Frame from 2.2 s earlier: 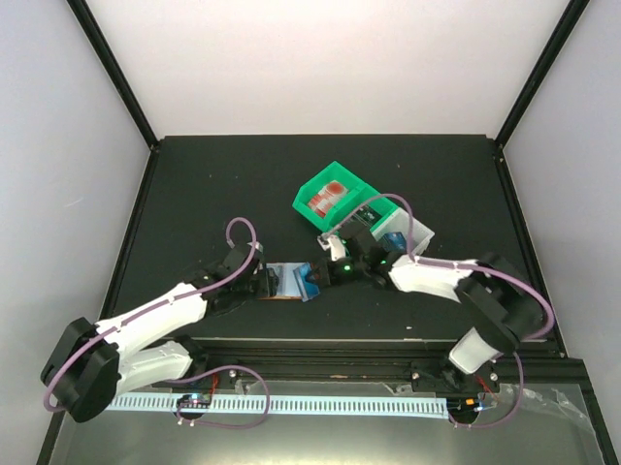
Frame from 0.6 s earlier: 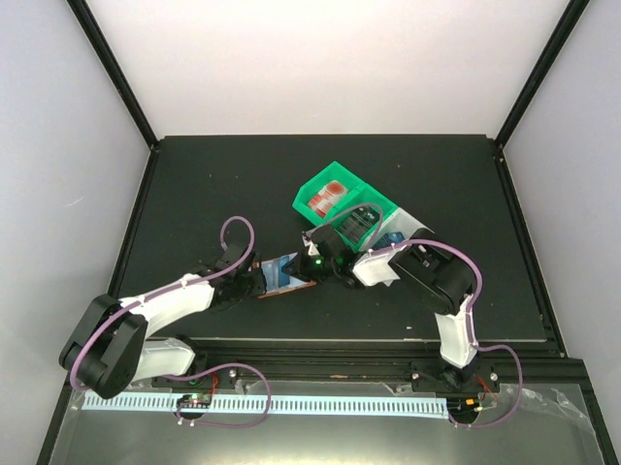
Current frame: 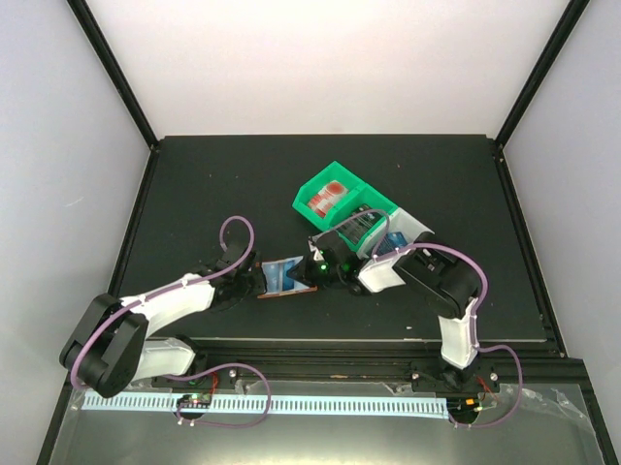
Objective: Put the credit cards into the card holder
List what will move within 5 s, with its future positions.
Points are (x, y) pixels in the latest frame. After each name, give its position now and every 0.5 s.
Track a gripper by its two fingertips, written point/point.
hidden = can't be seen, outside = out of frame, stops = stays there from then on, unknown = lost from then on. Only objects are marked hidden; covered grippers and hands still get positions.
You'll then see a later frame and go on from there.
blue credit card: (289, 275) (285, 275) (288, 277) (302, 277) (311, 278) (307, 280) (304, 282) stops
brown leather card holder: (285, 277) (285, 277) (292, 279) (308, 278) (318, 279) (316, 281) stops
left gripper: (265, 278)/(265, 284) (267, 277)/(267, 283) (268, 277)/(268, 283) (272, 278)/(272, 283) (278, 278)/(278, 284) (286, 279)/(286, 284) (293, 279)/(293, 284) (293, 277)/(293, 282) stops
right gripper: (287, 271)/(288, 275) (282, 270)/(283, 274) (281, 271)/(282, 275) (294, 271)/(295, 277) (303, 271)/(305, 280) (303, 272)/(305, 281) (302, 274)/(304, 283) (328, 258)/(332, 268) (363, 237)/(370, 247) (382, 237)/(391, 244) (385, 239)/(395, 245)

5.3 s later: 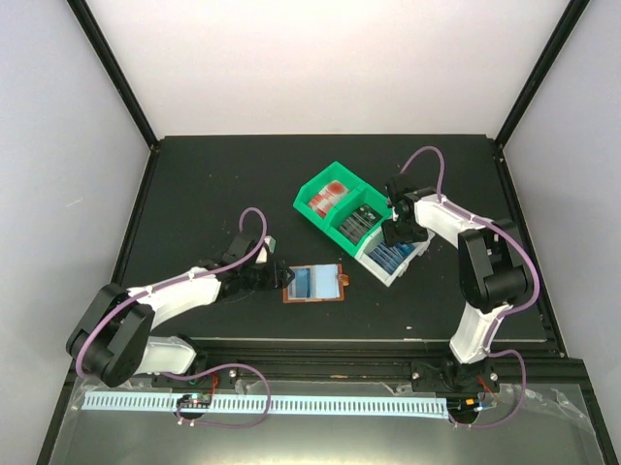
left gripper: (294, 273)/(294, 278) (293, 272)/(293, 277) (293, 272)/(293, 277) (294, 272)/(294, 277) (297, 269)/(297, 274) (303, 250)/(304, 259) (328, 241)/(329, 253) (349, 235)/(351, 247) (361, 227)/(364, 238) (362, 224)/(363, 235) (357, 225)/(356, 235)

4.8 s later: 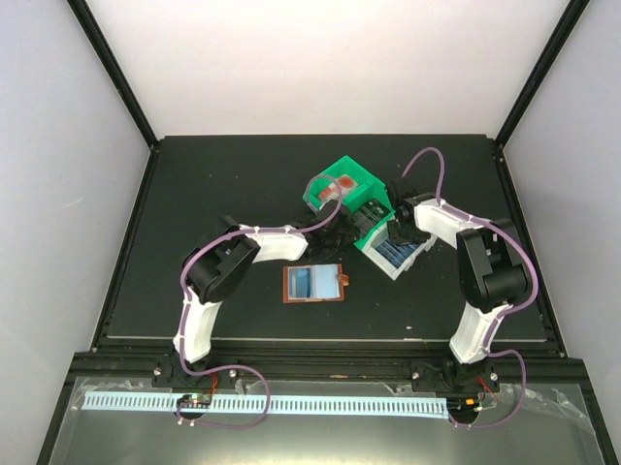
right gripper: (393, 240)/(402, 244) (397, 239)/(405, 243) (397, 238)/(406, 242) (397, 238)/(406, 242) (398, 238)/(406, 241) (399, 237)/(408, 241) (400, 235)/(408, 240) (401, 234)/(410, 239) (406, 232)/(414, 237) (405, 233)/(413, 238) (399, 237)/(407, 241)

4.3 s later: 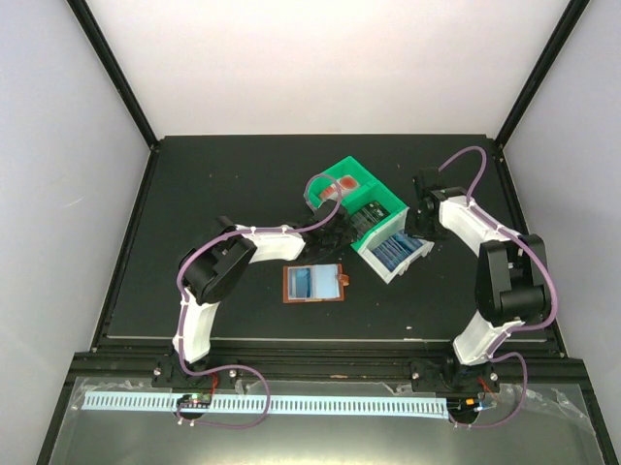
right gripper: (408, 232)/(415, 236) (401, 235)/(410, 239) (395, 238)/(404, 242) (394, 239)/(403, 243) (393, 239)/(402, 243) (396, 239)/(404, 243) (395, 243)/(403, 246) (393, 246)/(402, 249) (392, 247)/(400, 249) stops

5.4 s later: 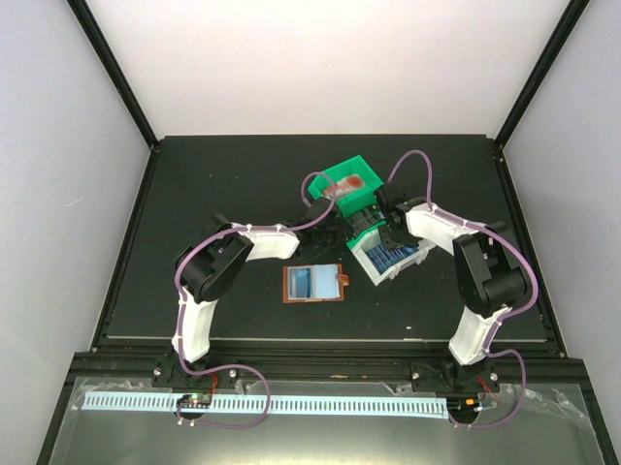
right gripper: (386, 246)/(395, 248) (389, 242)/(398, 244) (392, 238)/(401, 240) (393, 235)/(402, 238) (391, 237)/(399, 240) (390, 241)/(399, 243) (390, 243)/(399, 246) (387, 245)/(395, 247) stops

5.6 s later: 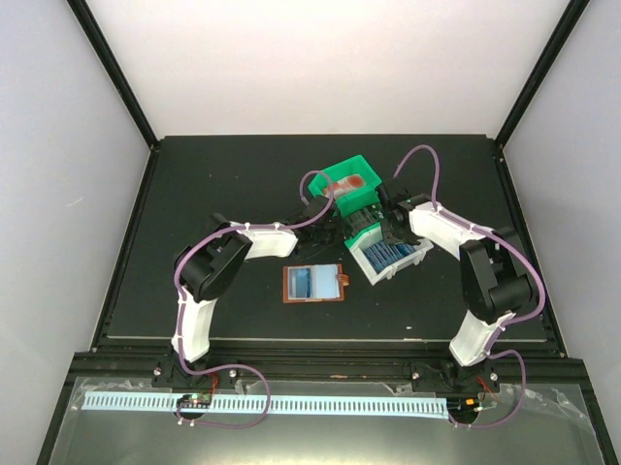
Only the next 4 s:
blue credit card: (403, 246) (403, 246) (403, 246) (403, 246) (403, 246) (402, 244) (402, 243) (381, 239) (343, 250)
left gripper: (350, 225)/(349, 234) (350, 225)/(349, 234) (350, 225)/(349, 234) (351, 225)/(350, 234) (351, 225)/(350, 235) (351, 224)/(350, 235) (351, 224)/(350, 236) (339, 224)/(340, 235) (327, 251)/(328, 257)
right gripper: (387, 241)/(396, 243) (389, 240)/(398, 241) (390, 241)/(398, 242) (390, 244)/(397, 244) (392, 243)/(397, 243) (394, 239)/(399, 239) (396, 235)/(400, 234) (381, 234)/(382, 237) (348, 246)/(348, 250)

